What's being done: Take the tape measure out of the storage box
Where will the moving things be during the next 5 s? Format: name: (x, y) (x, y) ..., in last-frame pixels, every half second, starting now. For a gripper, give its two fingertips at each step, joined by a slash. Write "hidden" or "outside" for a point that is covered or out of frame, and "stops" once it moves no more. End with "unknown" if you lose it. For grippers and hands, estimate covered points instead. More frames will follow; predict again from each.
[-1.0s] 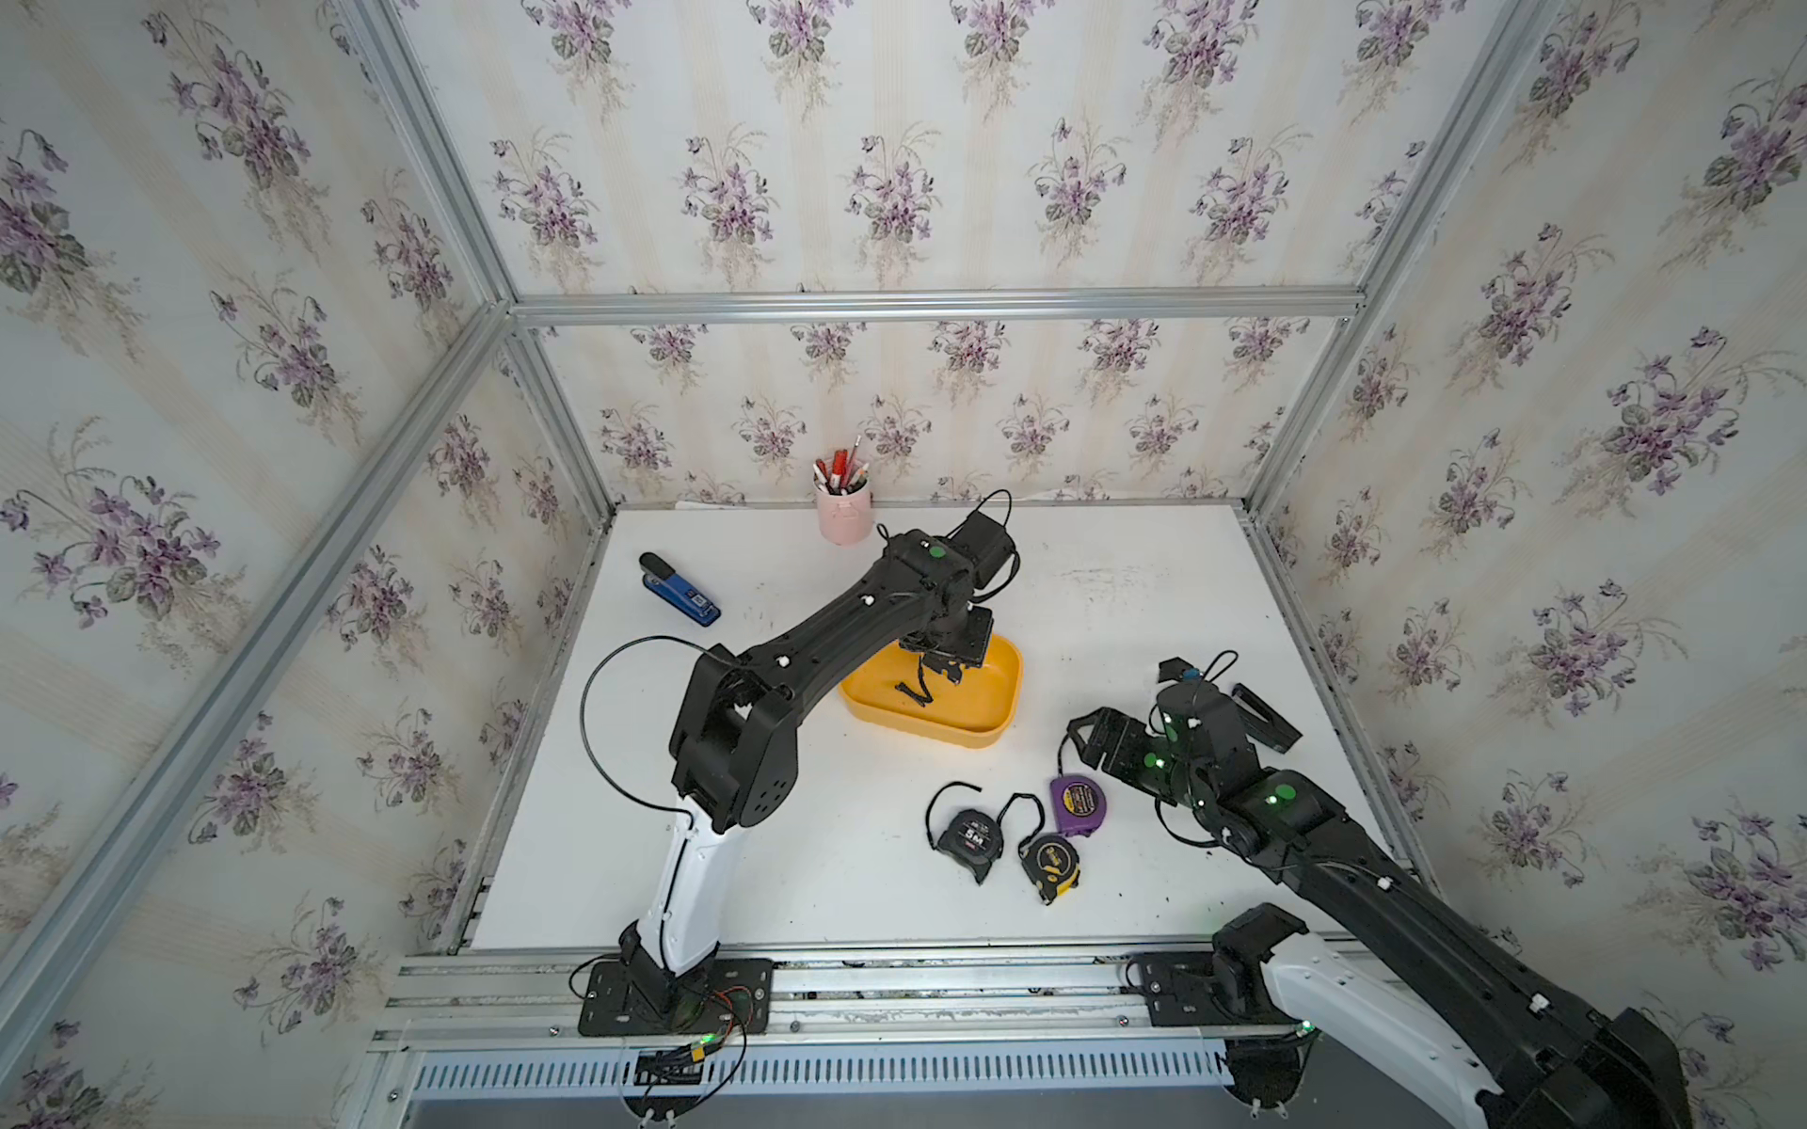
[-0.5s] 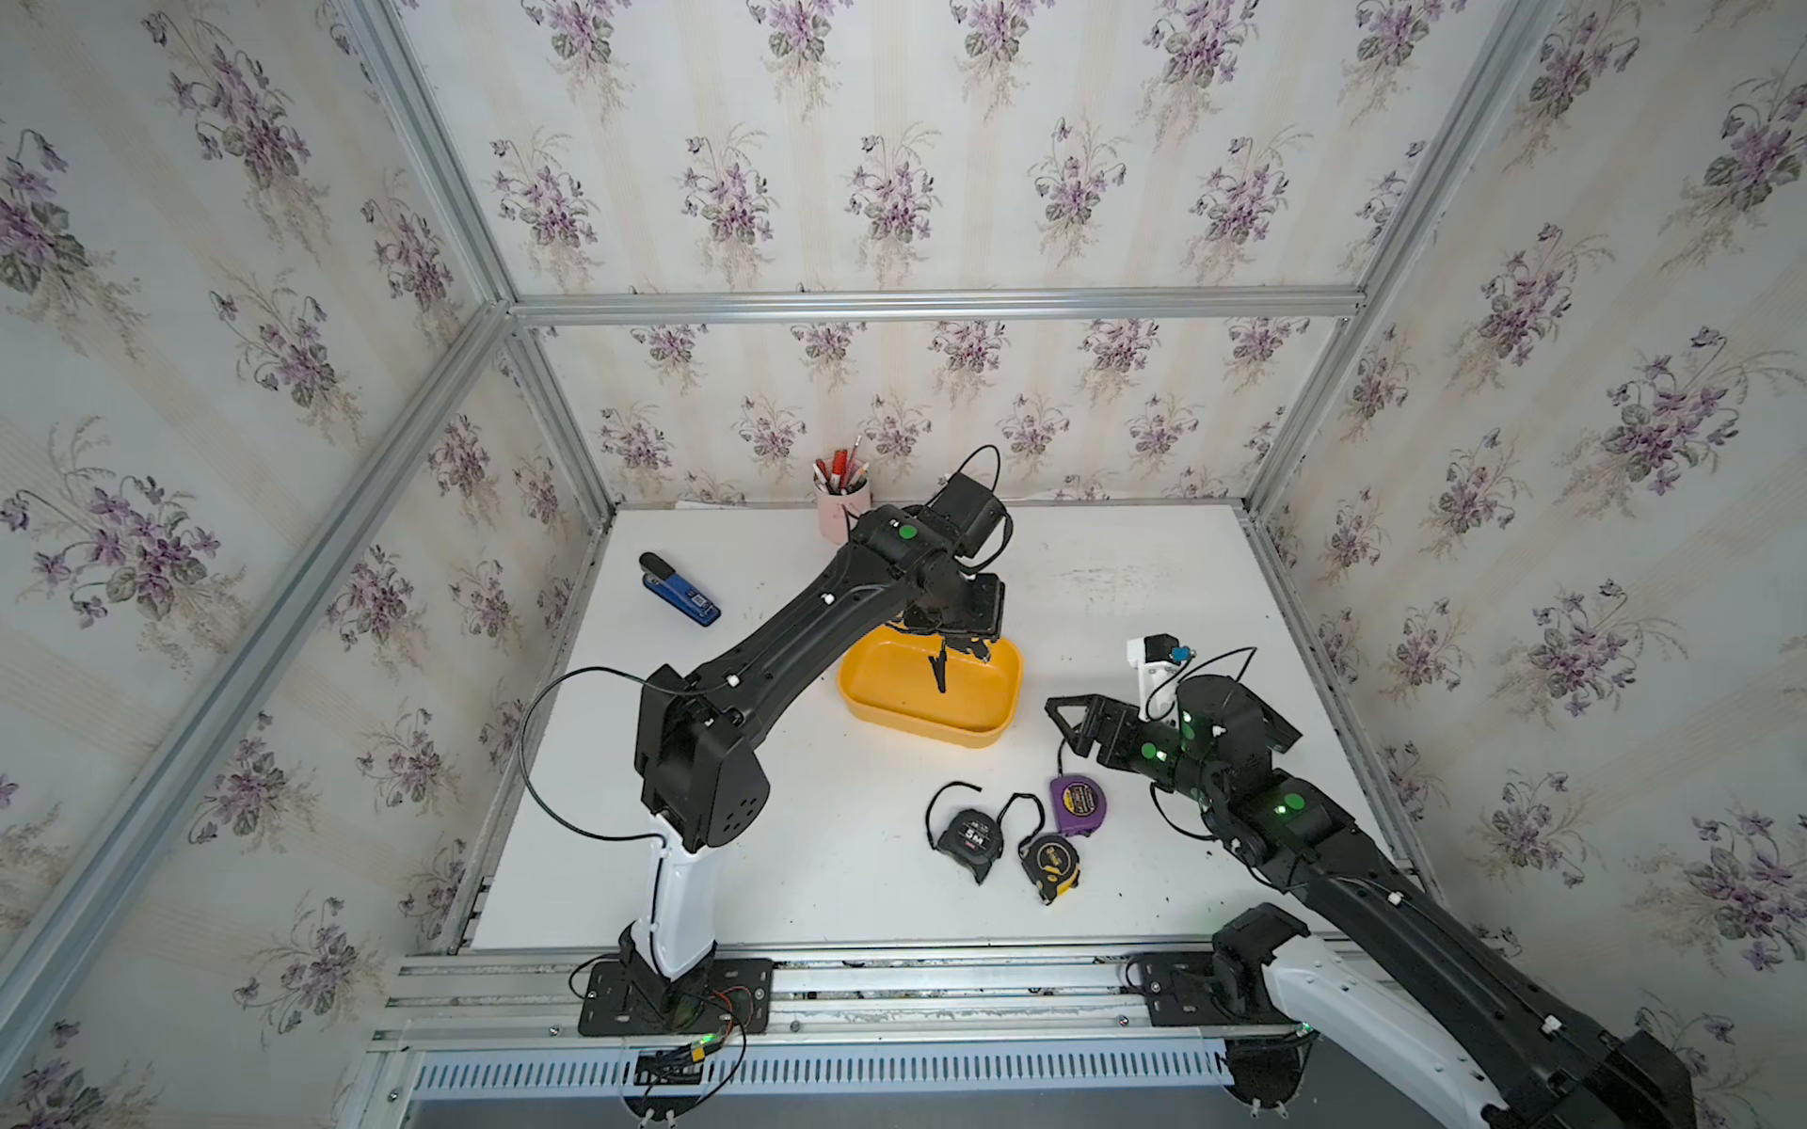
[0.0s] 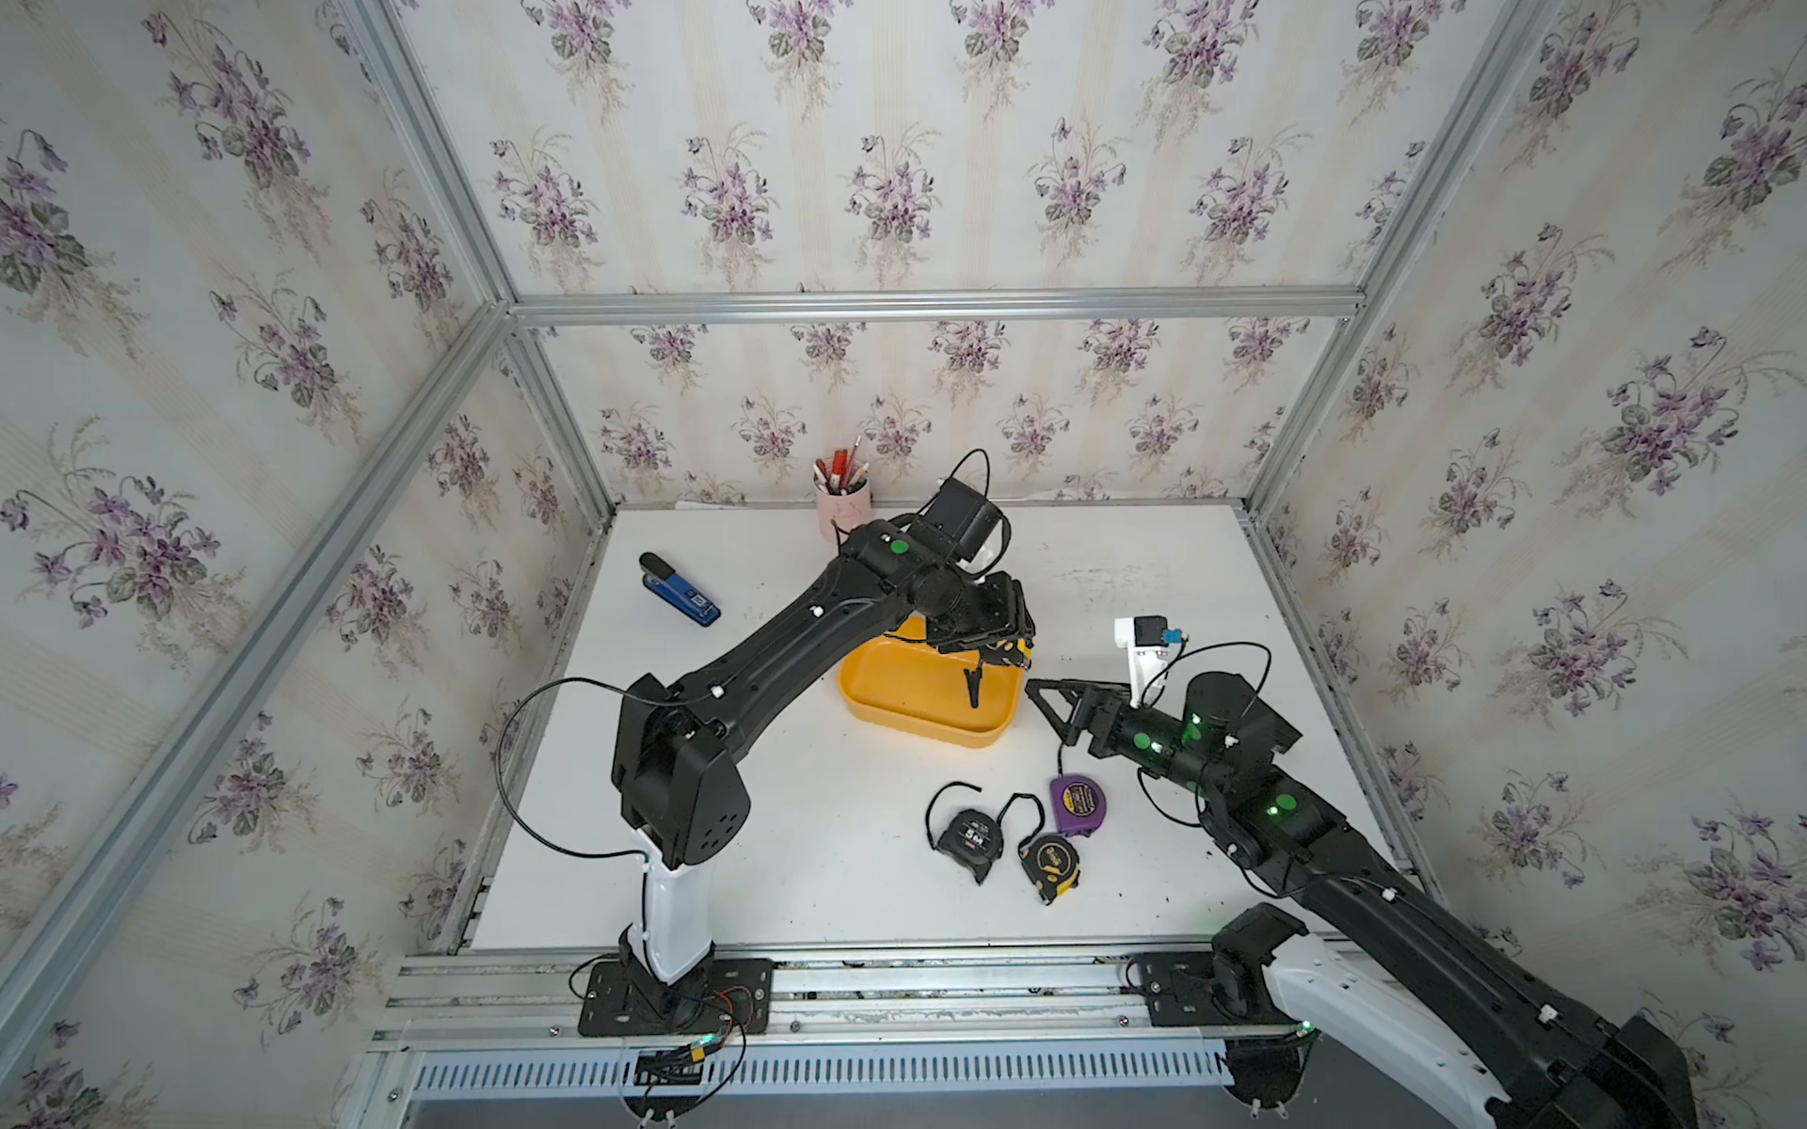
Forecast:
black and yellow tape measure: (1005, 649) (1031, 655) (1036, 655) (1048, 655) (1048, 748) (1023, 775) stops
robot's left gripper: (989, 642)/(1032, 632) (1012, 648)/(1056, 635) (1017, 656)/(1061, 643) (1005, 647)/(1075, 628) (926, 593)/(1000, 581) (909, 592)/(984, 583) (906, 595)/(980, 586) (902, 598)/(976, 589) (889, 603)/(964, 594) (776, 612)/(852, 608) (763, 609)/(839, 601)
robot's right gripper: (1028, 686)/(1058, 685) (1015, 678)/(1043, 676) (1018, 657)/(1035, 658) (1036, 663)/(1049, 665) (1039, 754)/(1056, 759) (1014, 785)/(1032, 790) (1002, 786)/(1020, 791) (994, 775)/(1033, 785) (1014, 749)/(1072, 760) (1031, 683)/(1094, 693) (1031, 756)/(1066, 760)

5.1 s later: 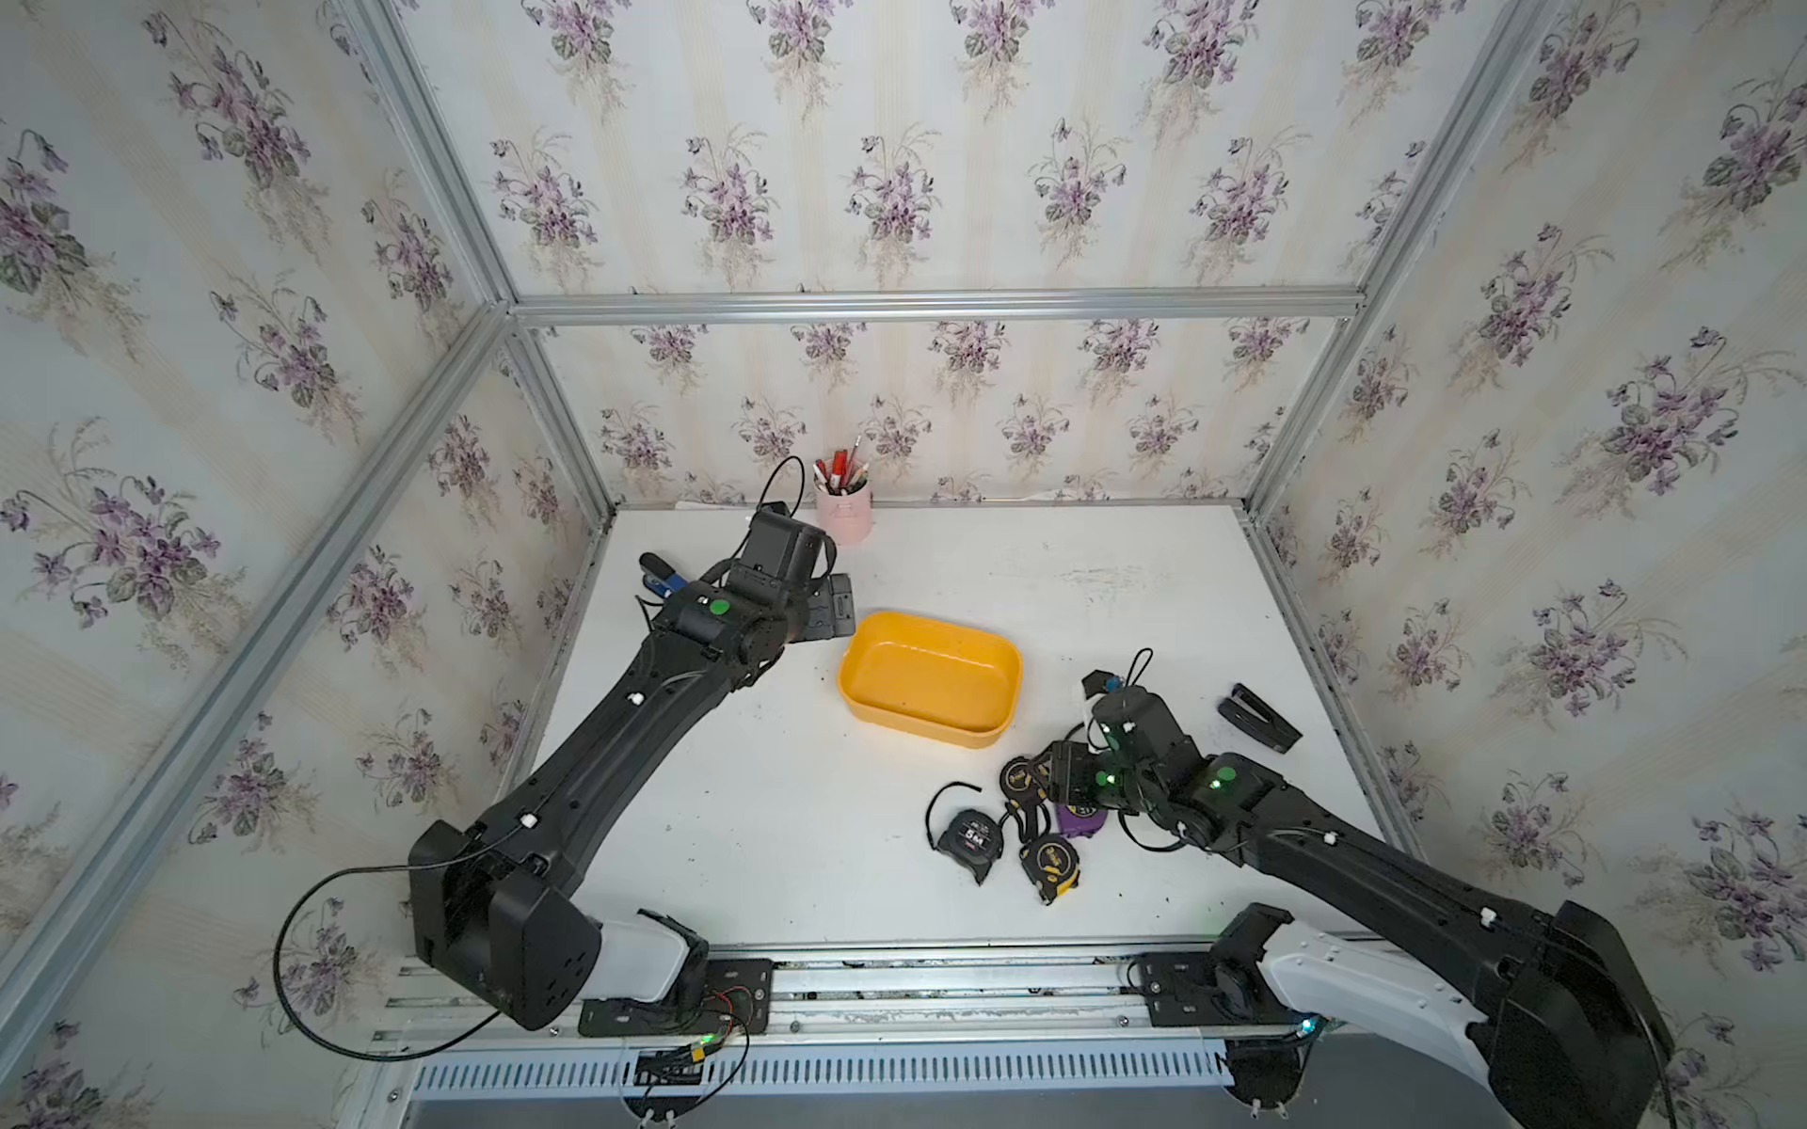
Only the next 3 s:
robot's left gripper: (763, 609)/(840, 600) (761, 610)/(838, 601) (734, 623)/(812, 622) (657, 651)/(730, 645) (656, 678)/(726, 672) (672, 657)/(742, 654) (674, 658)/(743, 656)
robot's right gripper: (1030, 766)/(1064, 770) (1022, 790)/(1050, 793) (1021, 746)/(1083, 752) (1139, 616)/(1216, 635) (1172, 670)/(1246, 690) (1158, 657)/(1229, 671) (1157, 641)/(1228, 653)

